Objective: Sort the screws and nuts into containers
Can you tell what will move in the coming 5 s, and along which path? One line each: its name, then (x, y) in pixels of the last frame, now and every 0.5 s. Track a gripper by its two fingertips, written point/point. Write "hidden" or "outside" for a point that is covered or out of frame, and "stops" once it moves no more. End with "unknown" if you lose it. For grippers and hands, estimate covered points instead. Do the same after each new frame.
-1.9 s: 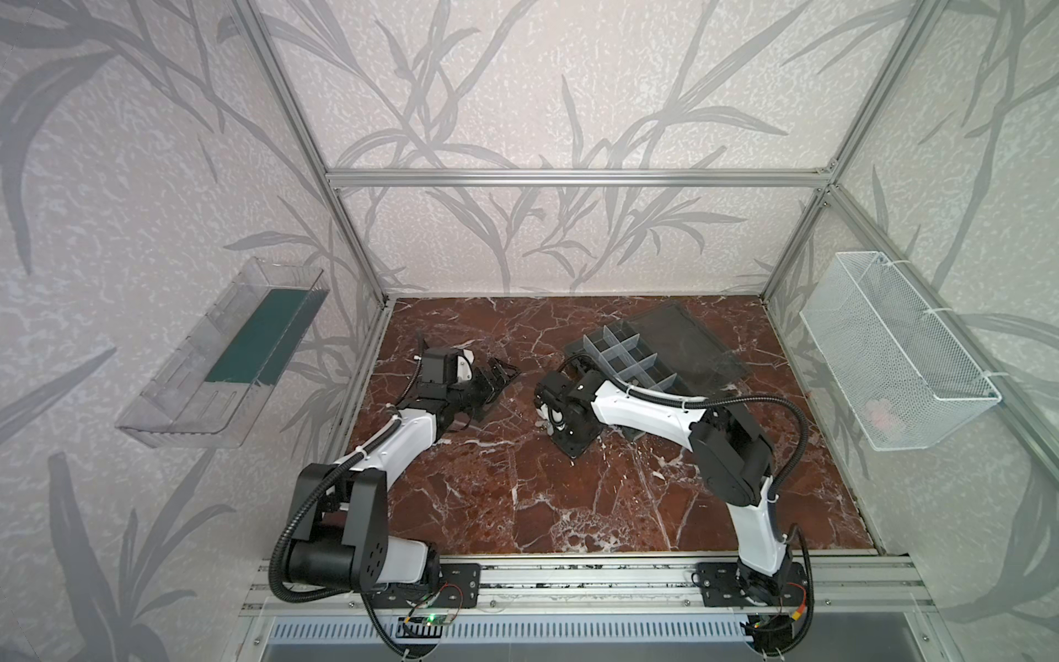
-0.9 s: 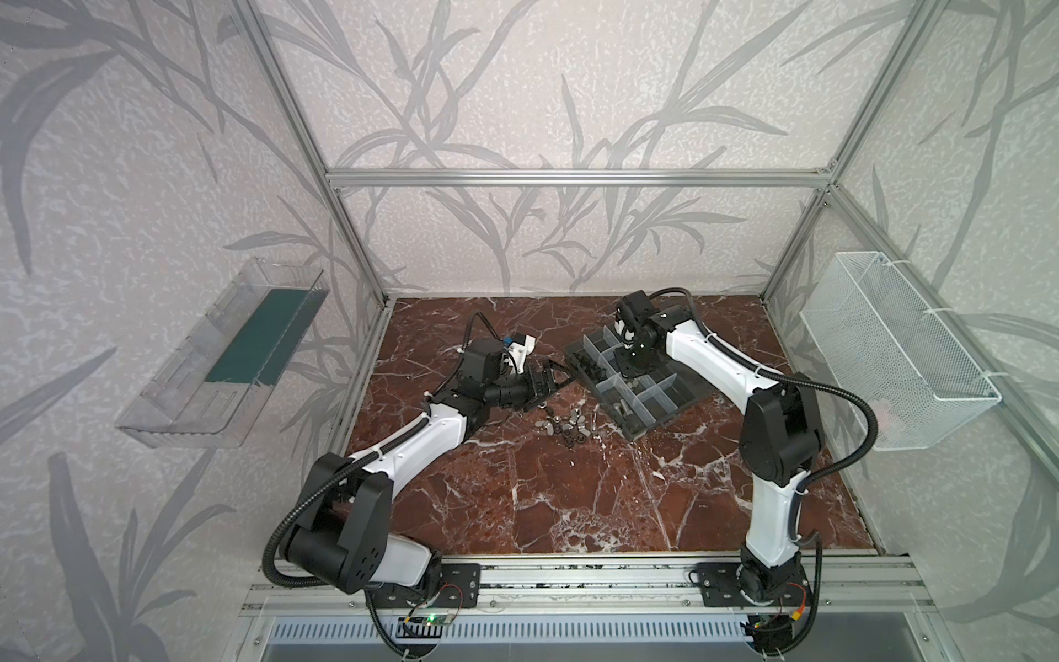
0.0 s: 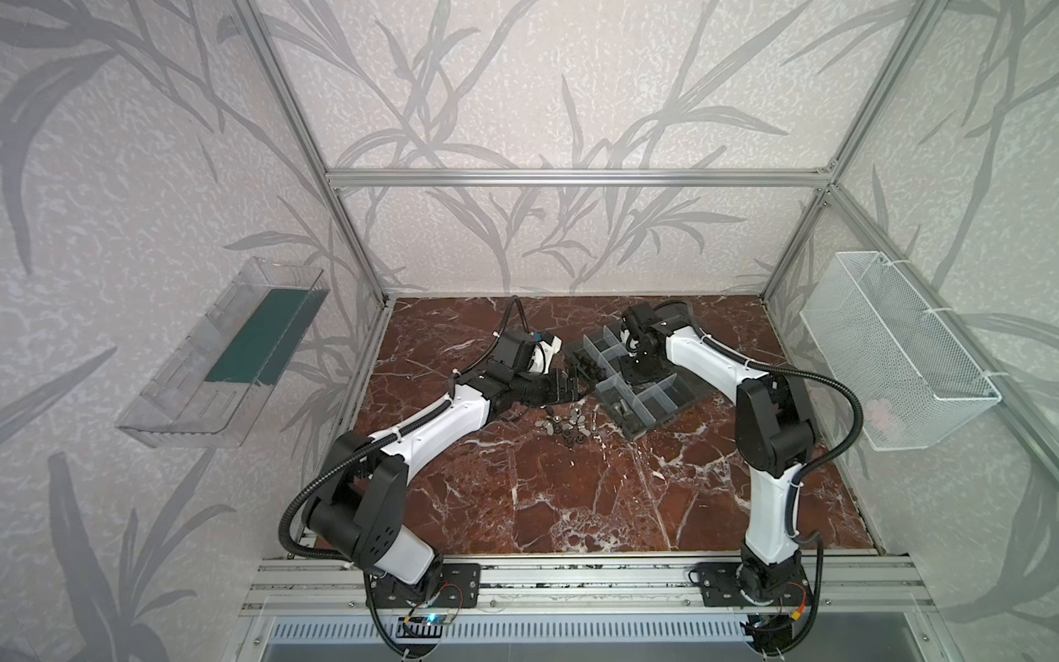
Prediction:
robot's left gripper: (565, 393)/(594, 388) (561, 396)/(591, 391) (549, 399)/(581, 391) (542, 431)/(573, 413) (543, 434)/(567, 419) (543, 426)/(558, 419) (539, 426)/(551, 422) (541, 427)/(551, 426) (544, 427)/(547, 426) (559, 403)/(562, 403) (603, 378)/(606, 378)
robot's right gripper: (629, 380)/(636, 379) (630, 381)/(640, 379) (616, 371)/(634, 367) (594, 396)/(627, 381) (604, 394)/(640, 379) (609, 398)/(645, 383) (612, 399)/(648, 383) (612, 401)/(649, 386) (617, 401)/(654, 386) (627, 390)/(664, 381) (646, 379)/(685, 375)

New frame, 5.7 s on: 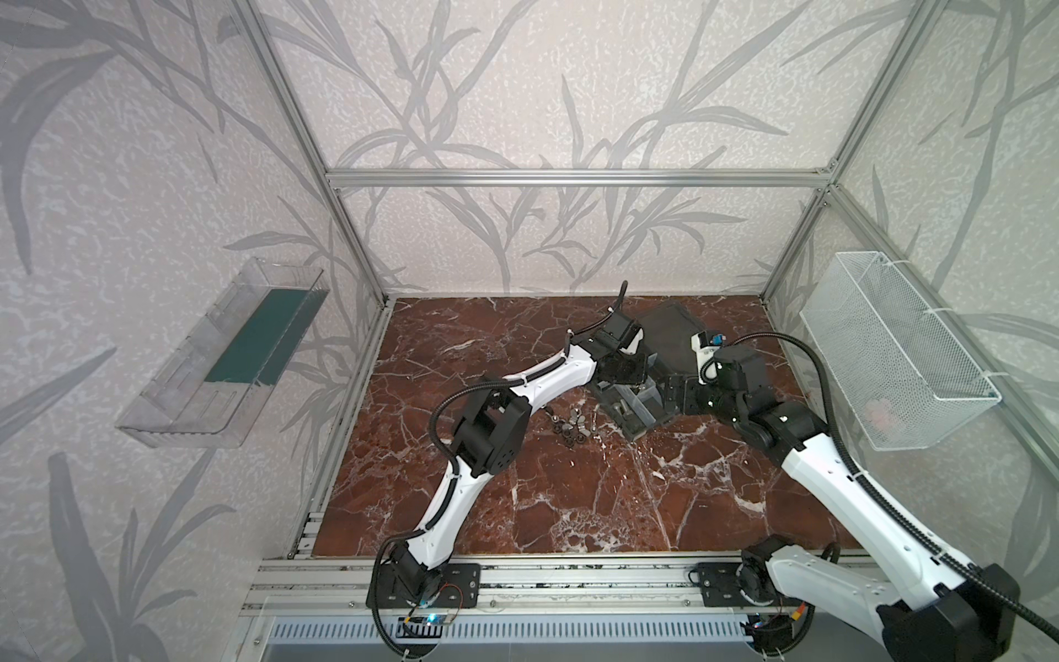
robot's left gripper: (645, 376)/(648, 376) (641, 380)/(652, 380) (626, 366)/(654, 368) (544, 366)/(581, 363) (492, 396)/(531, 391) (496, 401)/(532, 392) (503, 407)/(537, 396) (504, 406)/(538, 394) (509, 406)/(542, 394) (519, 390)/(551, 380) (562, 377)/(595, 376)
robot's right gripper: (658, 383)/(698, 381) (660, 388)/(699, 387) (656, 386)/(696, 385) (636, 373)/(674, 369) (579, 406)/(607, 393) (570, 421)/(583, 415) (571, 426)/(582, 422) (576, 431)/(583, 428) (577, 426)/(582, 424) (596, 378)/(601, 376) (629, 370)/(634, 370)

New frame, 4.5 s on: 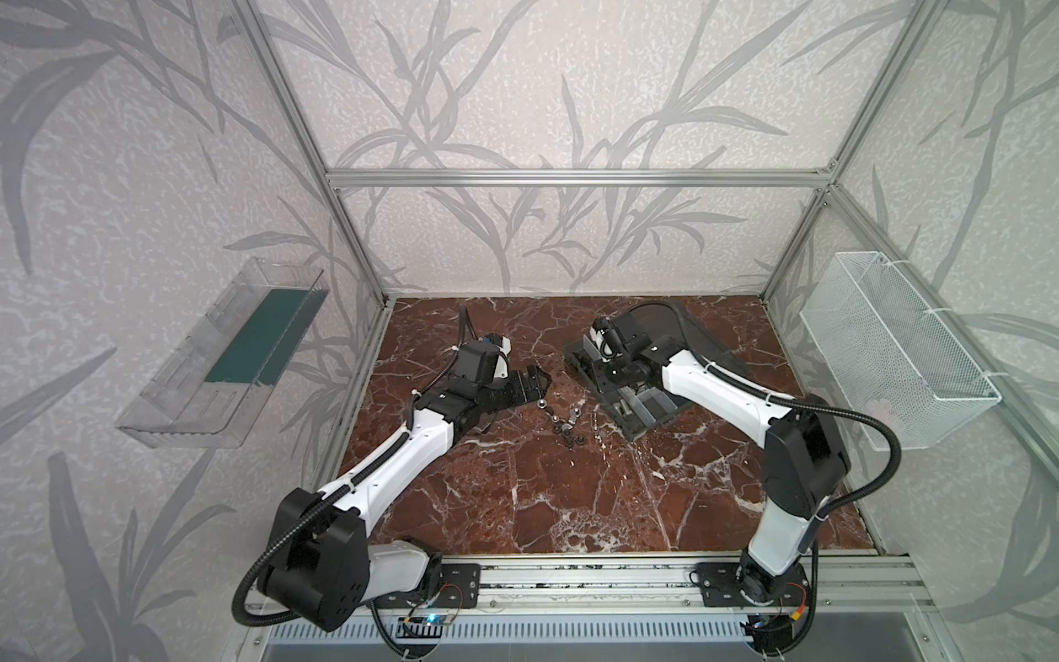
robot's left gripper: (519, 390)/(551, 380) (562, 377)/(595, 376) (561, 377)/(594, 378) (548, 379)/(583, 378) (538, 388)/(575, 386) (543, 418)/(576, 413) (553, 420)/(583, 410) (551, 414)/(577, 405) (550, 421)/(566, 417) stops
robot's right gripper: (596, 378)/(601, 377) (629, 370)/(634, 370) (625, 381)/(635, 379) (624, 377)/(638, 376) (623, 369)/(646, 366) (614, 388)/(648, 381) (617, 388)/(652, 381) (617, 390)/(652, 383) stops

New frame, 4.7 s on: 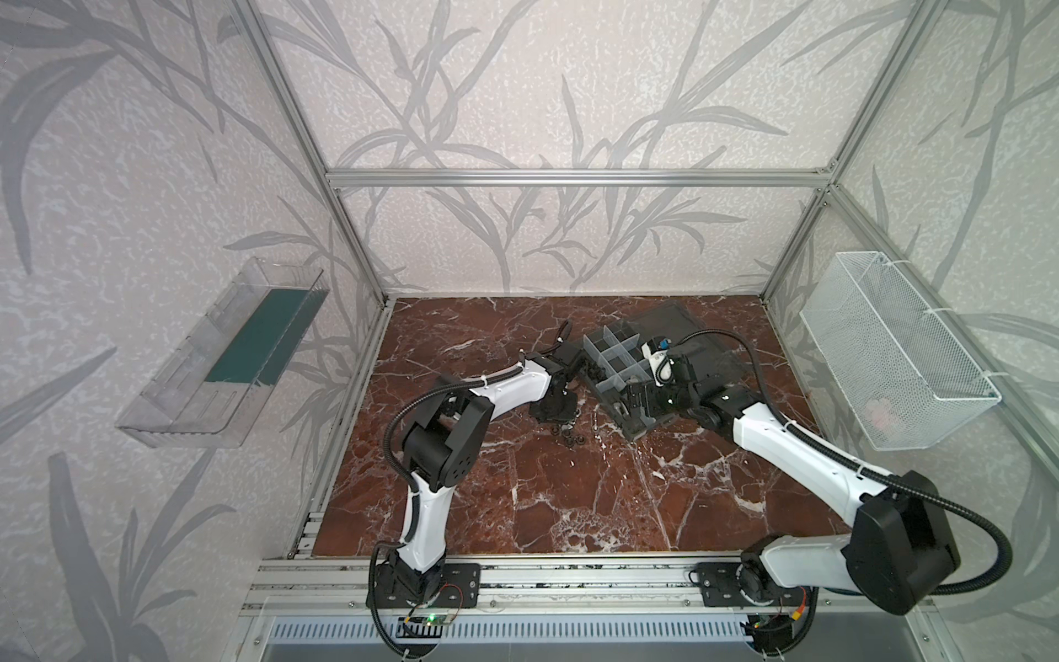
robot's left gripper: (555, 420)/(565, 421) (558, 420)/(562, 421) (578, 390)/(581, 391) (618, 368)/(621, 368) (637, 376)/(641, 376) (640, 377)/(651, 378) (635, 372)/(655, 373) (581, 353)/(614, 353) (516, 379)/(553, 373) (500, 389)/(535, 380) (509, 397)/(540, 382)
robot's right gripper: (620, 396)/(654, 388) (621, 396)/(656, 388) (629, 389)/(665, 383) (650, 385)/(688, 382) (663, 399)/(702, 396) (668, 403)/(707, 401) (667, 404)/(707, 401) (653, 398)/(690, 395) (595, 403)/(631, 391) (579, 422)/(598, 414) (587, 428)/(600, 423)

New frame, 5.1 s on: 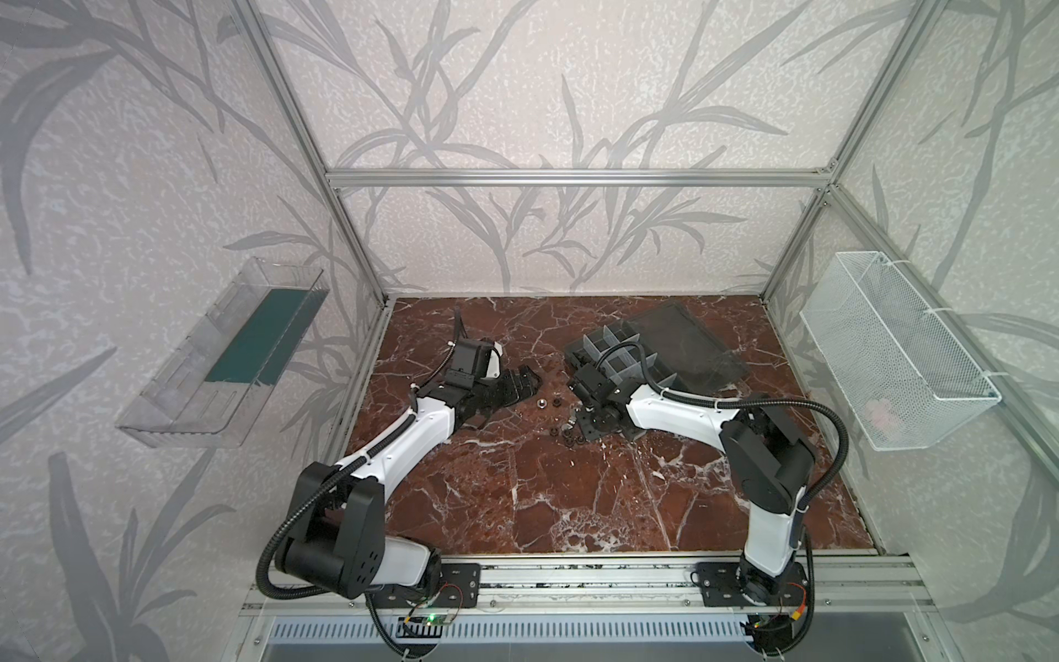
robot's left gripper: (510, 396)/(540, 381) (511, 393)/(541, 377) (513, 389)/(542, 373) (518, 384)/(545, 369) (553, 363)/(580, 354) (554, 369)/(582, 361) (554, 369)/(582, 361) (550, 370)/(579, 361) (552, 388)/(584, 381) (561, 417)/(593, 420) (562, 421)/(583, 423)
robot's right gripper: (588, 428)/(599, 423) (589, 433)/(596, 430) (589, 430)/(595, 428) (590, 395)/(596, 393) (627, 368)/(633, 367) (631, 376)/(637, 375) (631, 384)/(643, 382) (631, 375)/(647, 373) (624, 380)/(658, 375) (633, 386)/(670, 382) (627, 394)/(660, 389)

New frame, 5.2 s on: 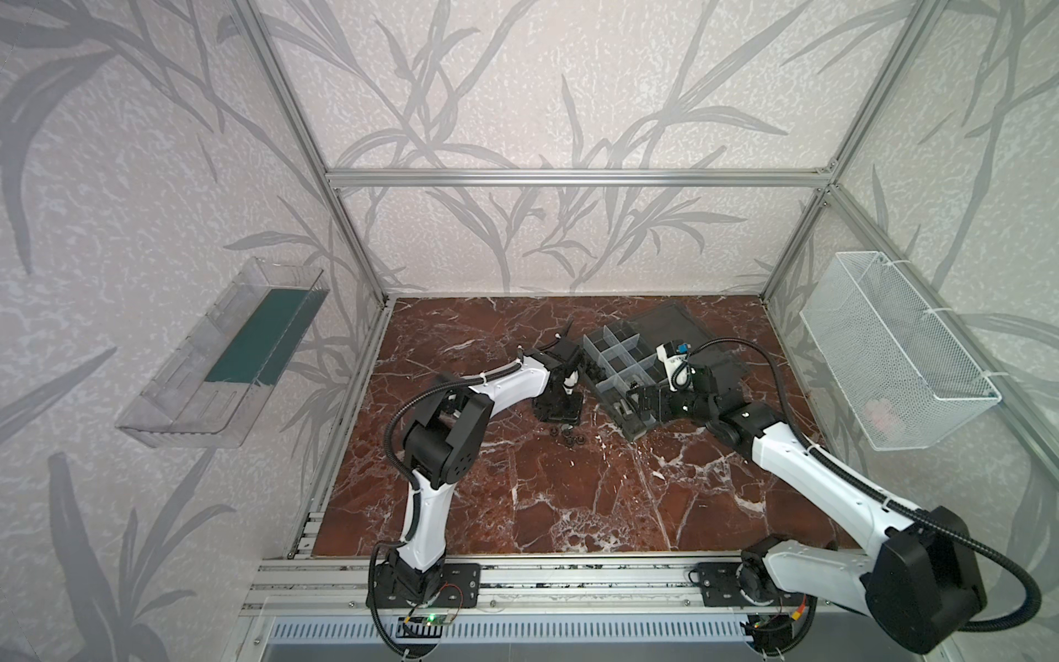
robot's left gripper: (564, 423)/(581, 424) (568, 421)/(579, 423) (570, 421)/(579, 422) (572, 422)/(578, 424) (577, 425)/(581, 426) (592, 408)/(596, 410) (616, 371)/(620, 372) (642, 374)/(646, 374) stops
robot's right gripper: (627, 395)/(660, 389) (628, 396)/(661, 390) (631, 395)/(664, 389) (632, 396)/(665, 390) (636, 395)/(669, 390) (641, 394)/(675, 390) (656, 390)/(691, 388) (658, 395)/(694, 395) (658, 400)/(693, 401) stops

